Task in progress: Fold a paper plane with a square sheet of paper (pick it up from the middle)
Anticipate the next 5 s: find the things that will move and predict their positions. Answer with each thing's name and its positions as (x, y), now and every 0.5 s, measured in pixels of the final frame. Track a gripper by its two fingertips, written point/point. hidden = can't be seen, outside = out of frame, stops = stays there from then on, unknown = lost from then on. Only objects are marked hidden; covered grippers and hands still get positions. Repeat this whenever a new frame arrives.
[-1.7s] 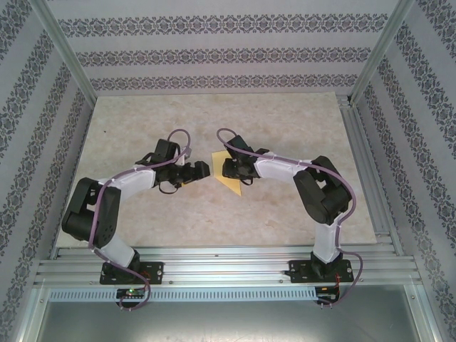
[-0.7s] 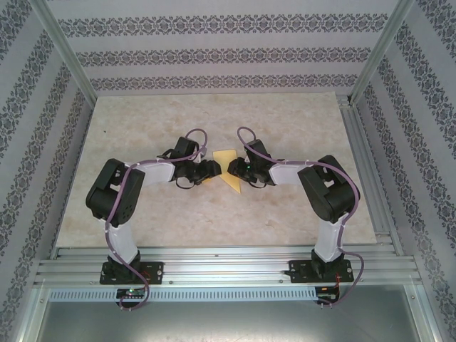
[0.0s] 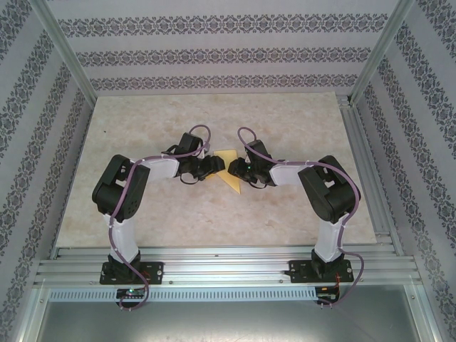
yellow folded paper: (227, 168) (224, 167) (222, 165) (217, 165) (211, 169) (208, 171) (208, 171) (208, 173) stops
robot's left gripper: (215, 174)/(224, 169) (220, 172)/(223, 170) (218, 170)/(219, 170) (205, 164)/(205, 164) (204, 172)/(205, 172) (204, 174)/(204, 174) (204, 174)/(204, 174) (200, 175)/(205, 171) (200, 173)/(201, 172) (201, 173)/(201, 173) (188, 171)/(199, 163)
robot's right gripper: (230, 171)/(235, 174) (230, 171)/(238, 175) (232, 171)/(245, 171) (224, 172)/(239, 166) (216, 176)/(229, 168) (209, 190)/(218, 182) (207, 183)/(212, 178) (210, 182)/(211, 181) (208, 185)/(211, 182) (206, 179)/(209, 177) (209, 178)/(209, 177)

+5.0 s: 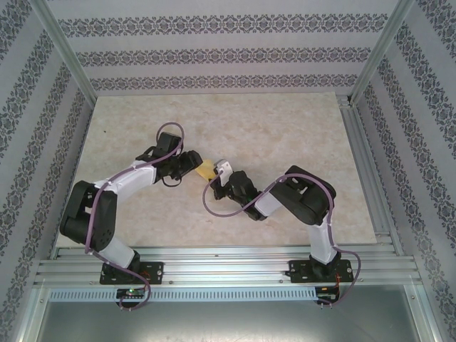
robot's left gripper: (188, 171)/(199, 163) (184, 173)/(197, 164) (191, 173)/(201, 166) (199, 175)/(206, 171) (204, 173)/(209, 171) (207, 172)/(211, 171) (207, 171)/(210, 169) (207, 172)/(210, 170) (207, 171)/(210, 170) (206, 172)/(211, 170) (210, 173)/(215, 170)
robot's right gripper: (210, 177)/(210, 177) (212, 176)/(212, 176) (213, 176)/(213, 176) (213, 177)/(213, 177) (213, 176)/(213, 176) (213, 175)/(213, 175) (211, 174)/(213, 175) (213, 175)/(216, 177) (215, 180)/(218, 181) (218, 182)/(218, 182) (219, 181)/(220, 181)

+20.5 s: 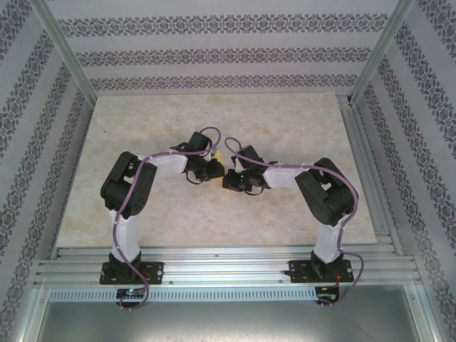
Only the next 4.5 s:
robot's left gripper: (219, 178)/(223, 176) (219, 178)/(223, 176) (219, 178)/(223, 176) (220, 180)/(225, 178) (220, 179)/(224, 178) (220, 177)/(225, 176) (214, 170)/(219, 168) (214, 168)/(219, 167) (210, 161)/(214, 160) (197, 151)/(202, 149)
robot's right gripper: (223, 186)/(224, 187) (224, 188)/(226, 188) (225, 189)/(226, 189) (231, 197)/(233, 197) (224, 186)/(226, 186) (226, 189)/(227, 190) stops

